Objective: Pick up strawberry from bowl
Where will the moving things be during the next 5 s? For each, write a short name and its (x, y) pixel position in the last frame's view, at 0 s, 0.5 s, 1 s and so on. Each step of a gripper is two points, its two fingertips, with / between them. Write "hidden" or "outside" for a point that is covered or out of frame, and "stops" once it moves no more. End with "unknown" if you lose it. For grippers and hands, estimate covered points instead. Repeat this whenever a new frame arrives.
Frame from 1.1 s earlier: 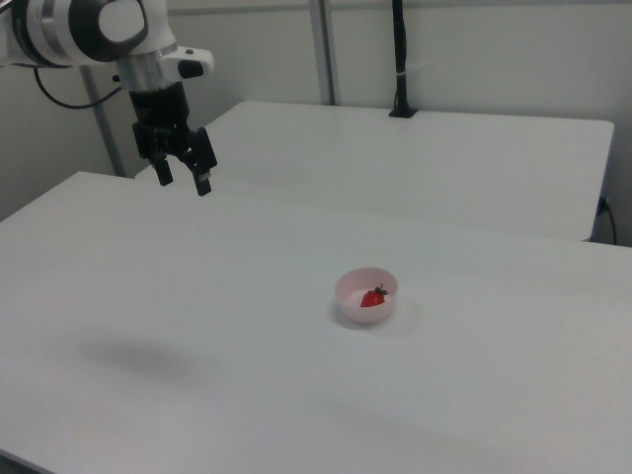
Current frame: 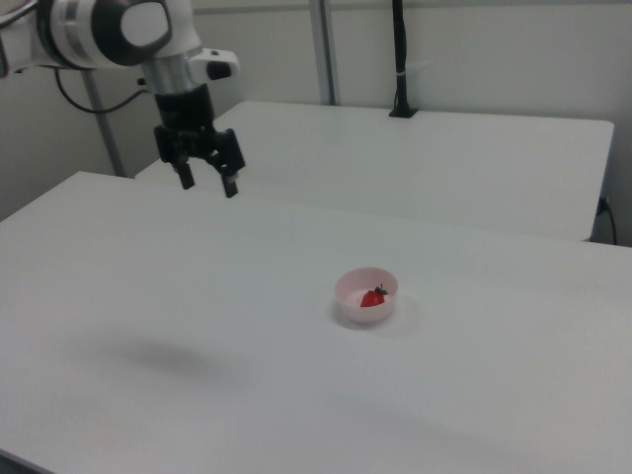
red strawberry: (372, 300) (372, 300) (372, 300) (372, 300) (372, 300) (371, 301) (374, 298) (382, 289) (395, 287) (429, 326) (463, 366)
gripper: (233, 196)/(193, 189) (304, 227)/(262, 220) (367, 257)/(327, 248) (385, 281)/(351, 271) (390, 296)/(360, 285) (390, 307)/(361, 297) (385, 305)/(367, 299) (386, 281)/(367, 275) (413, 287)/(392, 282) (472, 355)/(447, 348) (488, 367)/(458, 358)

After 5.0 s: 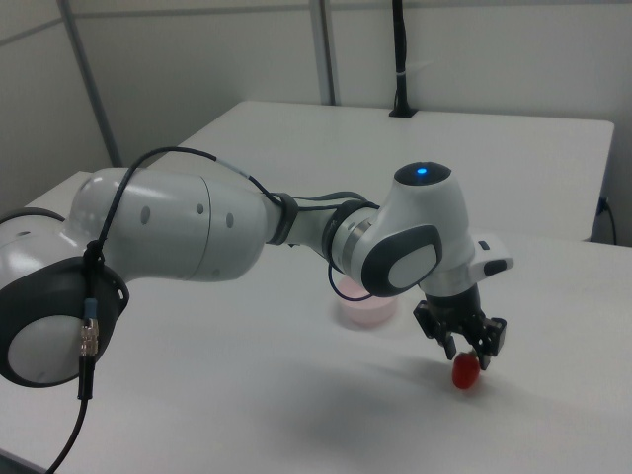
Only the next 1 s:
gripper: (487, 366)/(457, 358) (480, 322)/(434, 312) (345, 231)/(300, 225)

